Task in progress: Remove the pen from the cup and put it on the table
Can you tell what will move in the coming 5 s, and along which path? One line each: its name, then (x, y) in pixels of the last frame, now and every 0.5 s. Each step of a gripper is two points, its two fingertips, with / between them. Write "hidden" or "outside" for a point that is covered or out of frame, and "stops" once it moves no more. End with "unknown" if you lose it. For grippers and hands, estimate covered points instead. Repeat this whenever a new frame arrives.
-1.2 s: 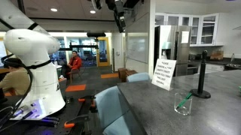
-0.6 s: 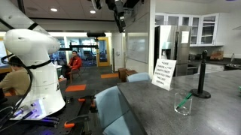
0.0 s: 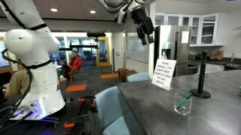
green pen: (184, 101) (184, 101) (184, 101) (184, 101) (184, 101) (184, 101) (184, 101) (185, 99) (187, 97) (189, 94) (184, 81)
gripper: (152, 43)/(145, 45) (178, 63)/(168, 62) (185, 78)/(174, 75) (183, 88)/(177, 85) (184, 93)/(178, 91) (186, 96)/(180, 93) (186, 100)/(181, 97) (186, 102)/(183, 100) (186, 101)/(185, 100) (190, 92)/(189, 92) (187, 79)/(185, 78)

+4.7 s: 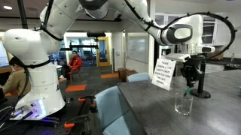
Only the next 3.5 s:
green pen: (190, 88) (180, 79) (162, 83) (158, 94) (162, 104) (163, 108) (164, 113) (164, 115)
gripper: (191, 87)/(190, 86) (182, 77)/(180, 76) (163, 82)/(161, 82) (160, 93)/(157, 92) (163, 103)/(161, 103) (166, 104)/(159, 105) (168, 89)/(152, 88) (171, 70)/(155, 70)

